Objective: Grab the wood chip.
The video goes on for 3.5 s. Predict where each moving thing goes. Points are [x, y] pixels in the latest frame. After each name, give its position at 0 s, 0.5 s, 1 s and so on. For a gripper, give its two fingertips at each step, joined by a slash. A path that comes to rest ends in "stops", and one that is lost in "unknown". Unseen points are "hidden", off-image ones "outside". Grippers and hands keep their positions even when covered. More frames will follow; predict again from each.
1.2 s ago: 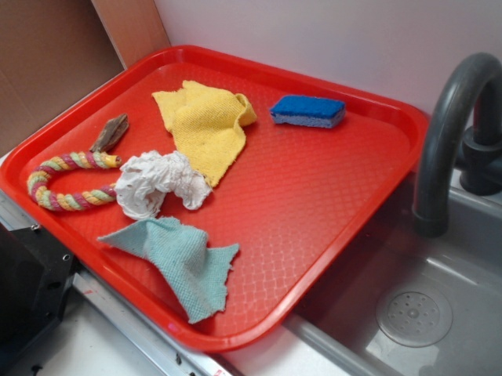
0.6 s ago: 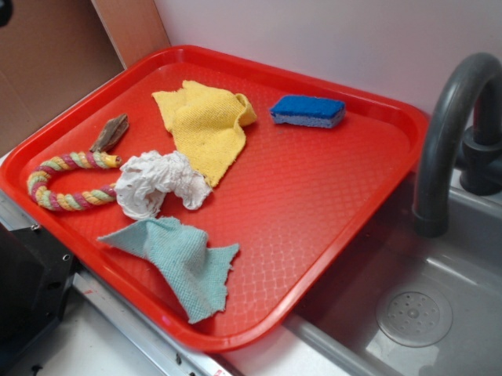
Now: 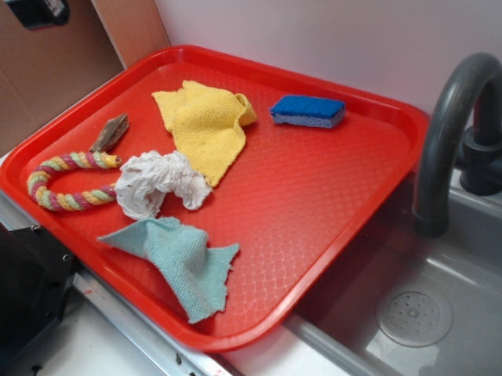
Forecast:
brown wood chip: [111, 133] [111, 133] [111, 133] [111, 133] [111, 134] [111, 135] [102, 120] [102, 56]
robot's right gripper: outside/[48, 23] [20, 70]/[77, 62] [46, 94]/[97, 87] [74, 132]/[122, 129] [97, 145]/[142, 144] [105, 146]/[133, 146] [97, 142]/[124, 143] [99, 71]/[130, 67]

